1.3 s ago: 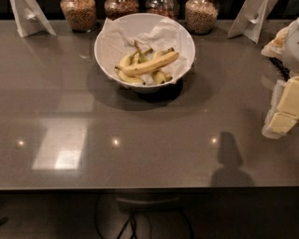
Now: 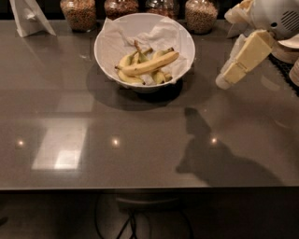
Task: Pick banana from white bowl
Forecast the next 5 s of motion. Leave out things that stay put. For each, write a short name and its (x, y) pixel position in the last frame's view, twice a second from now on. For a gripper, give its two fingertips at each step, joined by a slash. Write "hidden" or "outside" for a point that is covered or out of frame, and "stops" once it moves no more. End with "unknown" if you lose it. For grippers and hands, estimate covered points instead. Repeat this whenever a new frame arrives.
robot gripper: (221, 84)/(227, 17) (192, 69)/(196, 8) (181, 64)/(185, 5) (179, 64)/(183, 6) (171, 64)/(174, 10) (165, 70)/(167, 24) (161, 71)/(162, 39) (158, 71)/(159, 50) (155, 70)/(154, 49) (150, 71)/(149, 52) (149, 73)/(148, 55)

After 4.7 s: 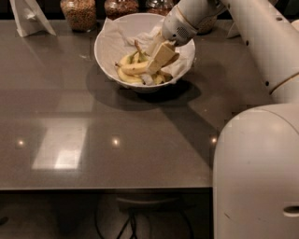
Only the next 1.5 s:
long yellow banana: (149, 66) (149, 66) (156, 66) (165, 67)
robot gripper: (149, 72)/(148, 52) (149, 74)/(148, 56) (154, 75)/(154, 58) (161, 76)/(162, 60)

